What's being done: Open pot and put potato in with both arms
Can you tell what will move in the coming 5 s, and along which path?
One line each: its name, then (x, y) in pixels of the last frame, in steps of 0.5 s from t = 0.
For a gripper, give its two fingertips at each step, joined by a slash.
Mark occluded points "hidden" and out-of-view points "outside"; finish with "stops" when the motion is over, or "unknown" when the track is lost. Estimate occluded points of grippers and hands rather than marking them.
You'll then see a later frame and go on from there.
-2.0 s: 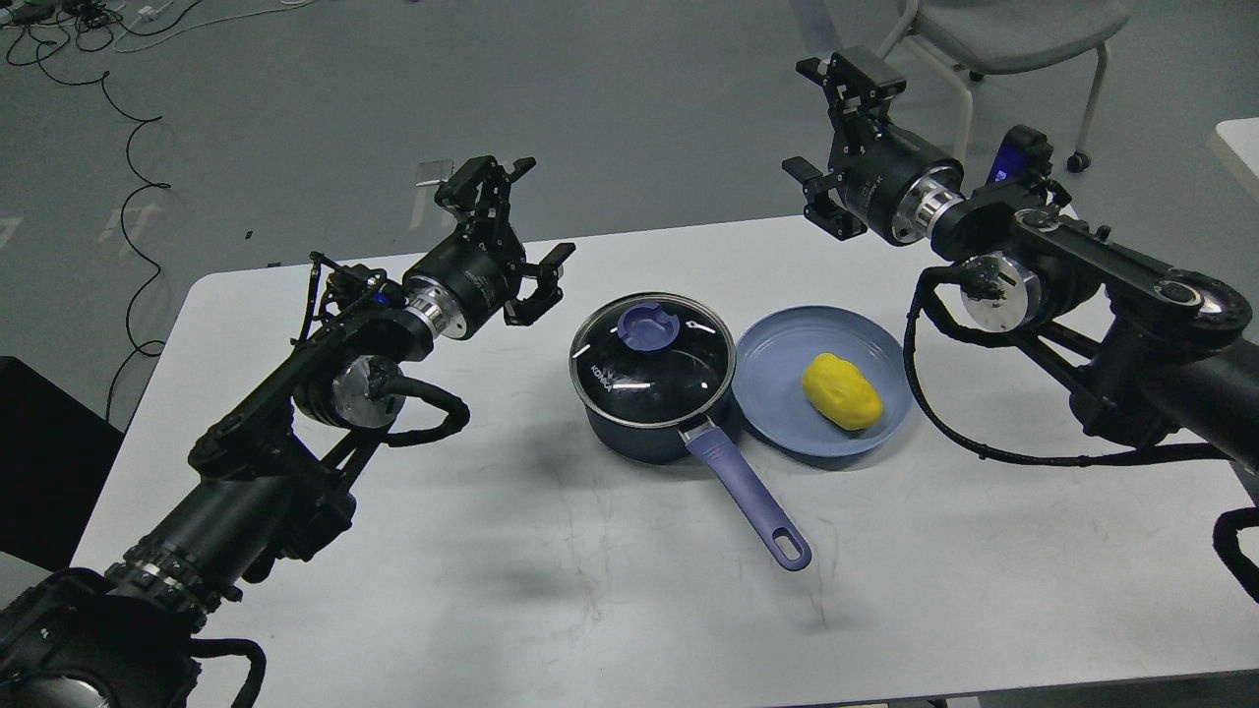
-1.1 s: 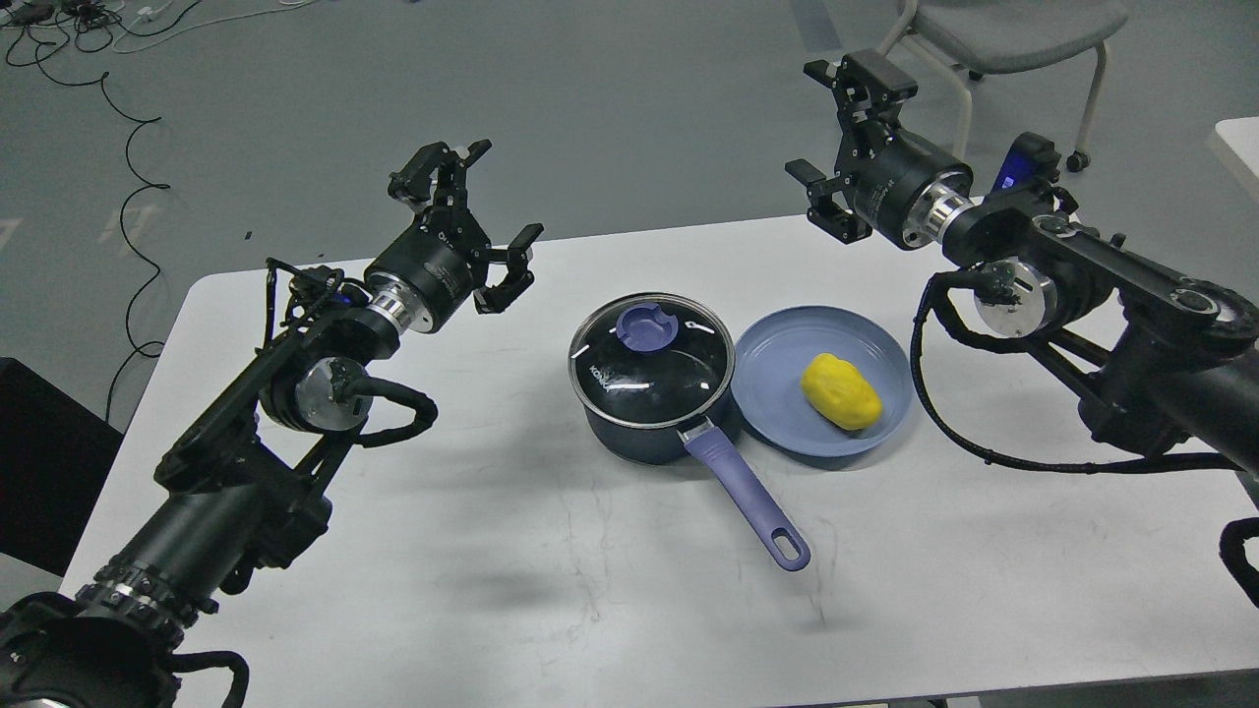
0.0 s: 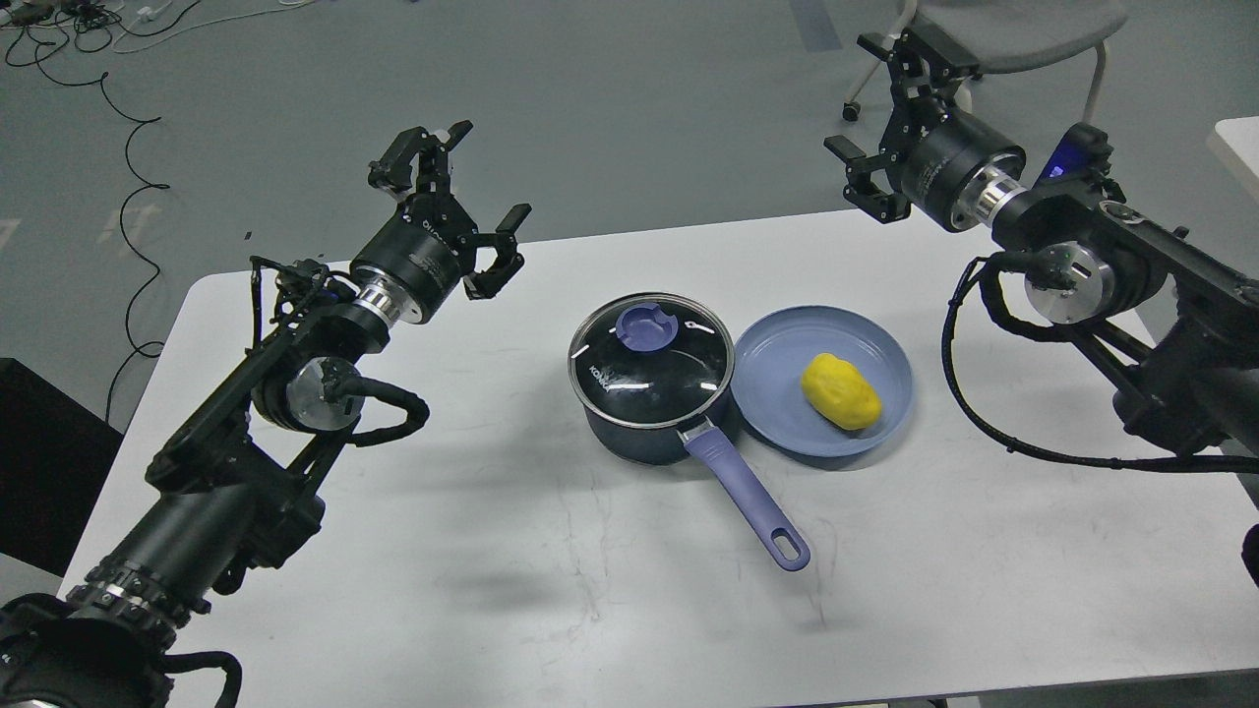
glass lid with blue knob: (651, 360) (651, 360) (651, 360) (651, 360) (651, 360) (651, 360) (651, 360) (651, 360) (654, 360) (655, 360) (646, 325)
robot's left gripper: (464, 120)/(522, 195) (448, 119)/(469, 196) (593, 188)/(529, 172) (719, 350)/(668, 271) (739, 362)/(690, 292) (723, 343)/(668, 286) (704, 342)/(648, 294) (703, 361)/(649, 311) (687, 355)/(639, 312) (684, 346)/(659, 322) (675, 311)/(652, 289)
robot's right gripper: (857, 39)/(824, 134) (861, 49)/(829, 143) (921, 126)/(890, 209) (948, 154)/(917, 235) (960, 160)/(930, 240) (959, 162)/(930, 242) (960, 168)/(931, 248) (961, 177)/(932, 255) (963, 178)/(935, 256) (962, 185)/(935, 263) (960, 188)/(933, 265)

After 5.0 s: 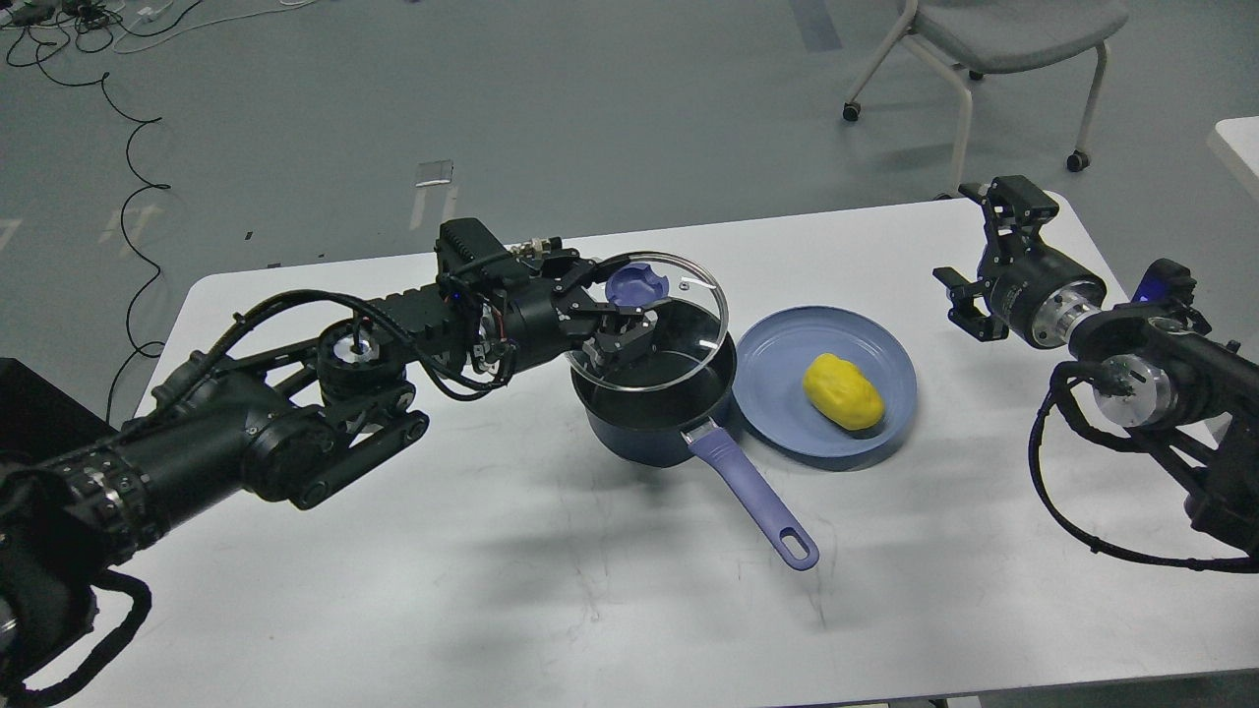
glass lid with blue knob: (645, 321) (463, 330) (434, 415) (425, 441) stops
yellow potato: (842, 391) (842, 391) (842, 391) (842, 391) (842, 391) (842, 391) (842, 391) (842, 391) (842, 391) (819, 355) (770, 258)
robot's left gripper: (671, 303)/(648, 280) (489, 303)/(464, 288) (451, 392)/(426, 378) (445, 420)/(413, 404) (454, 424)/(411, 403) (427, 315)/(370, 307) (314, 89)/(313, 154) (258, 57)/(279, 138) (345, 65)/(384, 155) (461, 116)/(493, 203) (462, 140)/(493, 224)
robot's right gripper: (960, 188)/(933, 265) (955, 187)/(929, 264) (946, 196)/(923, 273) (948, 200)/(926, 276) (947, 200)/(925, 277) (898, 207)/(902, 280) (831, 294)/(889, 294) (820, 365)/(871, 339) (809, 409)/(853, 381) (824, 402)/(850, 384) (766, 277)/(794, 258)

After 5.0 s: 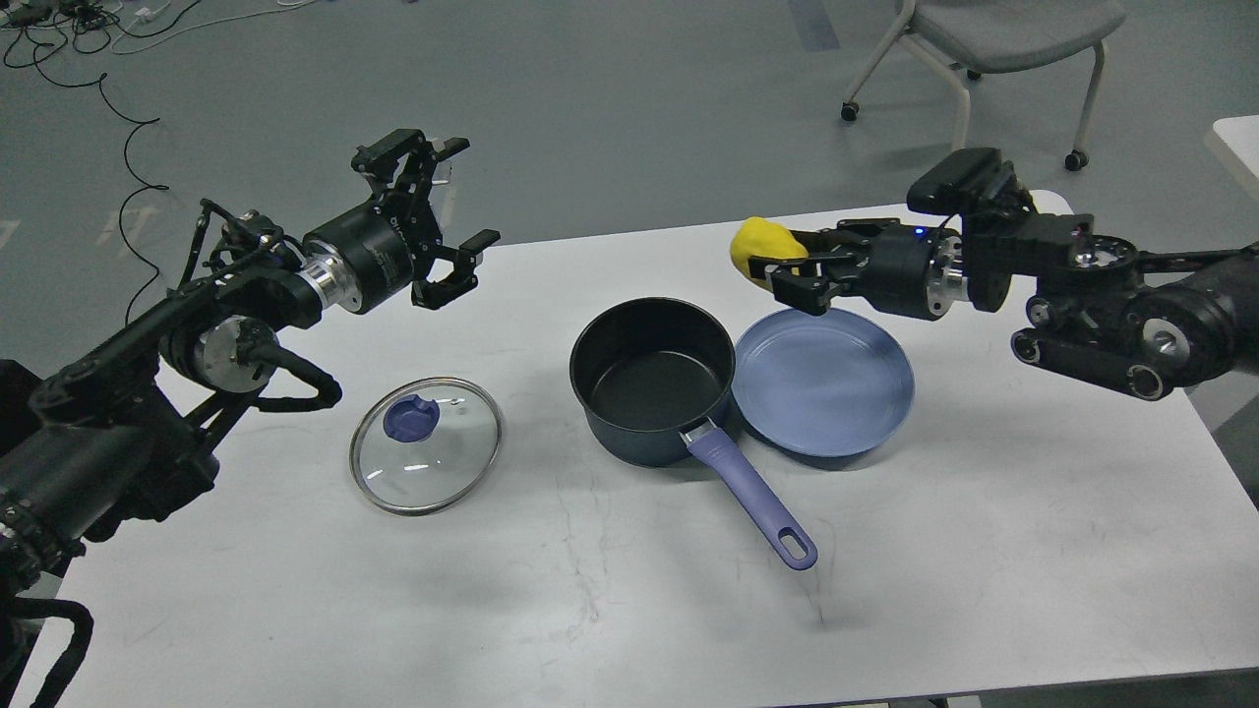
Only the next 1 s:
yellow potato: (769, 256) (622, 356) (663, 395)
robot's right gripper: (761, 275)/(788, 256) (603, 356)/(650, 309) (605, 205)/(661, 208)

